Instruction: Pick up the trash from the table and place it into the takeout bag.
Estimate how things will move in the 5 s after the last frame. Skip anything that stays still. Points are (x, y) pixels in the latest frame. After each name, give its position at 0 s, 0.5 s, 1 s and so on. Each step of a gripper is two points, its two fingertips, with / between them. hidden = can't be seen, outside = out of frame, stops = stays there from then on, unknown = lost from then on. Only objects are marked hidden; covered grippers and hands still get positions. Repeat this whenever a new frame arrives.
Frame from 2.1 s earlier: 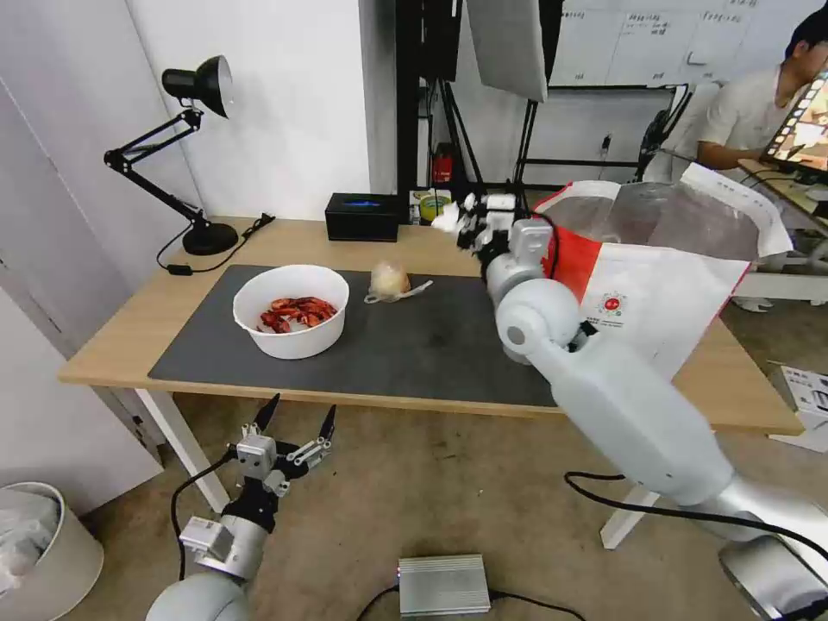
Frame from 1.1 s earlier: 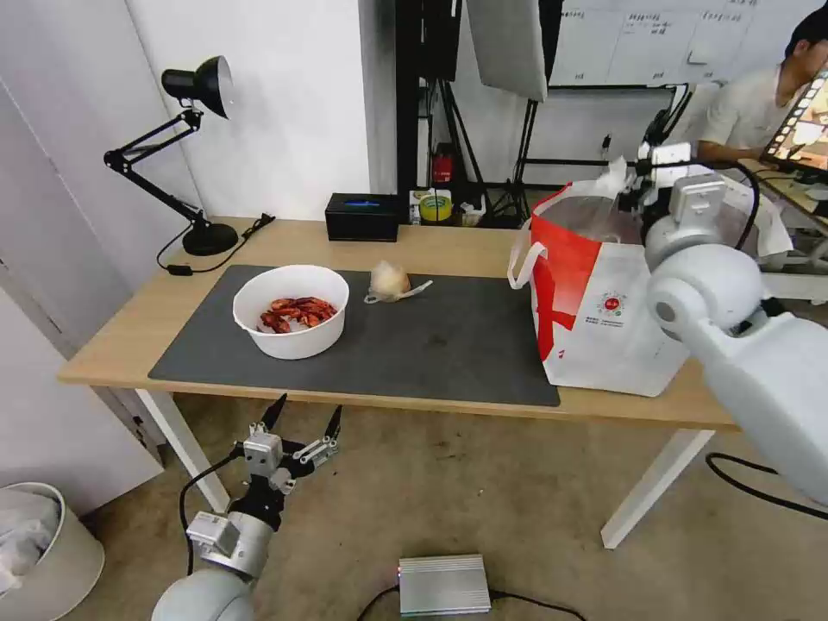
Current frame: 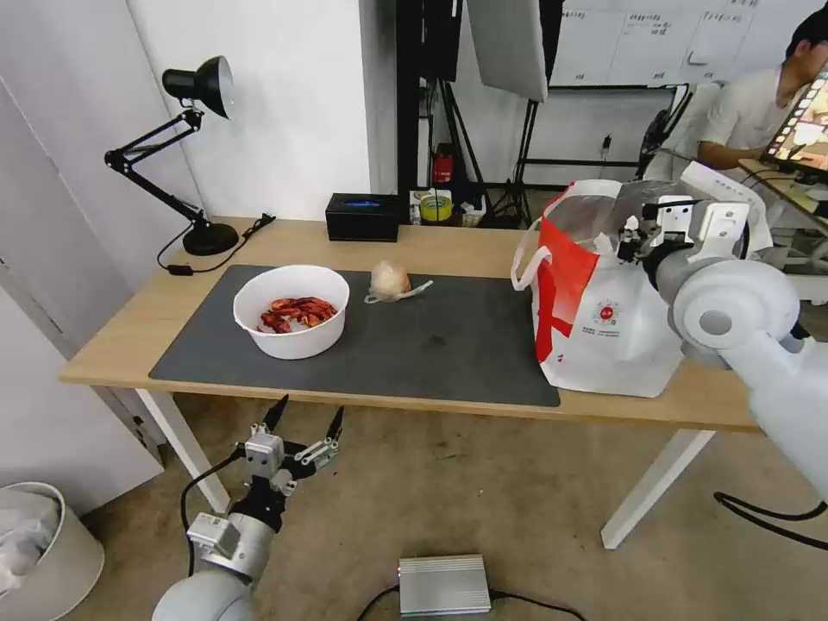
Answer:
robot's left gripper: (285, 399)/(342, 409) (286, 399)/(343, 409) (274, 391)/(331, 401) (264, 386)/(322, 395) (263, 390)/(322, 399) (265, 394)/(324, 404) (266, 395)/(325, 405) (266, 396)/(326, 406) (265, 401)/(324, 410) (255, 404)/(316, 413) (253, 407)/(314, 416)
robot's right gripper: (633, 231)/(624, 231) (649, 231)/(604, 229) (604, 179)/(546, 178) (552, 263)/(503, 285) (552, 359)/(501, 377) (554, 375)/(502, 391) (553, 376)/(502, 392) (542, 346)/(493, 359) (491, 272)/(444, 280) (450, 250)/(406, 255) (423, 246)/(381, 247)

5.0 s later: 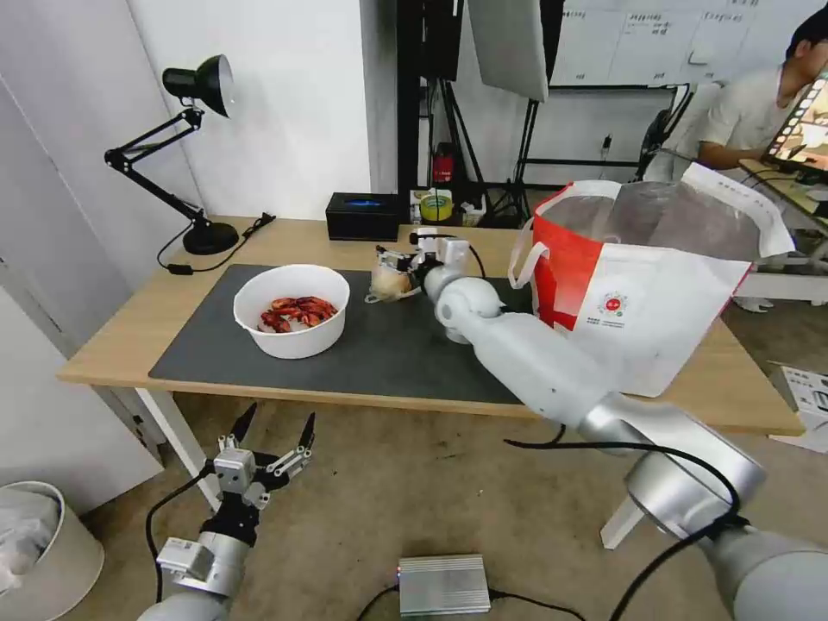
small tied beige plastic bag: (391, 282) (391, 282) (390, 282) (388, 281) (384, 282) (393, 269) (437, 244) (500, 216) (592, 159) (640, 180) (644, 217)
robot's left gripper: (253, 407)/(314, 416) (251, 407)/(312, 415) (252, 411)/(313, 420) (257, 412)/(317, 422) (254, 412)/(315, 422) (250, 413)/(311, 422) (252, 414)/(314, 423) (255, 413)/(317, 422) (258, 412)/(320, 422) (264, 412)/(325, 421) (270, 411)/(331, 421)
robot's right gripper: (423, 246)/(381, 247) (409, 259)/(368, 260) (407, 268)/(367, 271) (411, 273)/(372, 276) (395, 282)/(376, 284) (386, 275)/(385, 276) (421, 255)/(419, 255) (495, 237)/(493, 237) (595, 145)/(593, 146) (644, 186)/(642, 186) (643, 221)/(641, 221)

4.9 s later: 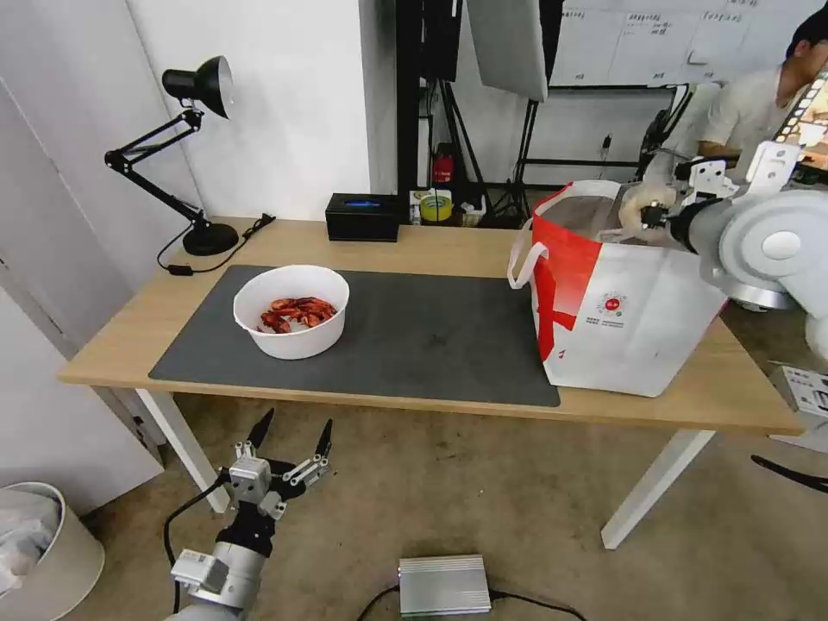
small tied beige plastic bag: (646, 213) (639, 229) hidden hidden hidden hidden hidden hidden hidden hidden hidden
robot's left gripper: (270, 413)/(331, 423) (271, 412)/(331, 422) (270, 410)/(331, 421) (267, 408)/(328, 419) (256, 406)/(319, 415) (233, 408)/(299, 415) (234, 411)/(300, 418) (232, 412)/(299, 419) (184, 361)/(249, 354) (166, 292)/(216, 269) (179, 298)/(229, 280)
robot's right gripper: (646, 212)/(645, 212) (640, 231)/(631, 229) (666, 230)/(623, 220) (684, 221)/(620, 209) (596, 180)/(539, 194) (560, 293)/(506, 313) (577, 377)/(521, 389) stops

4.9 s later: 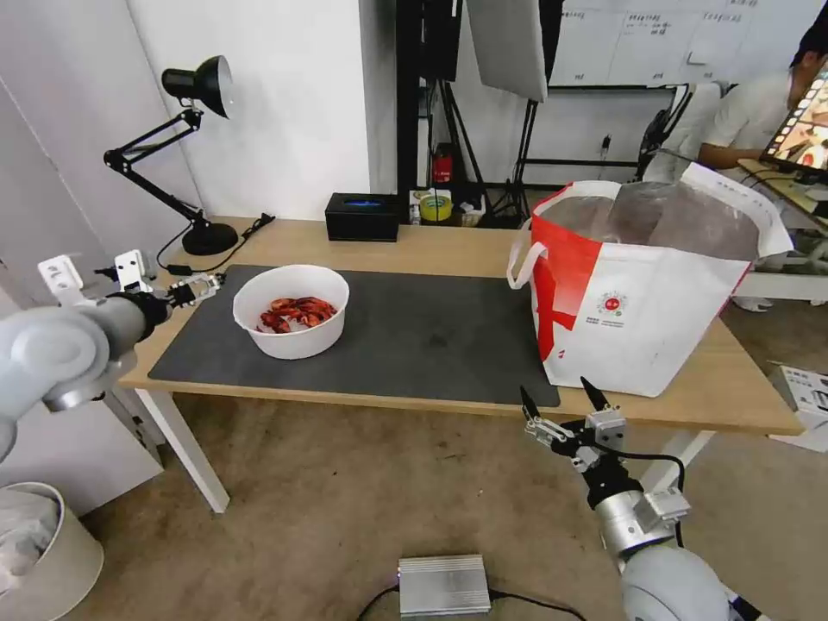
white bowl of crayfish shells: (291, 310) (291, 310) (291, 310) (291, 310) (296, 316) (324, 273) (386, 216) (453, 157) (560, 135) (610, 150) (616, 185)
robot's left gripper: (174, 293)/(225, 274) (209, 313)/(255, 297) (225, 320)/(272, 306) (236, 321)/(263, 313) (248, 323)/(248, 323) (275, 282)/(275, 281) (344, 210)/(344, 209) (401, 159)/(401, 158) (484, 125)/(484, 125) (528, 147)/(528, 147) (544, 175)/(544, 175)

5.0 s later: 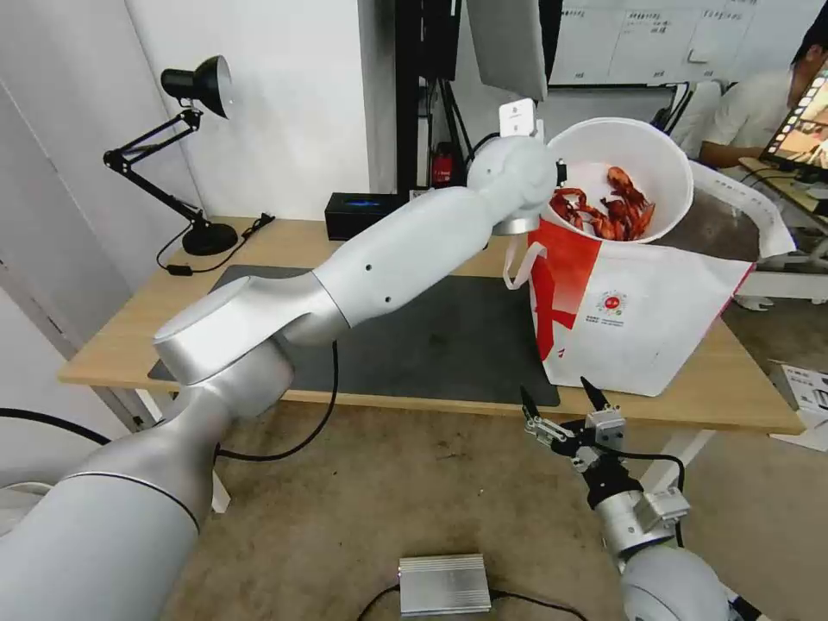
white bowl of crayfish shells: (616, 185) (637, 203) (644, 228) (599, 283) stops
robot's left gripper: (544, 175)/(544, 175) (557, 179)/(557, 179) (582, 199)/(583, 199) (554, 196)/(586, 203) (464, 125)/(530, 130) (290, 183)/(353, 193) (238, 259)/(303, 268) (218, 351)/(280, 353) (234, 377)/(293, 378) stops

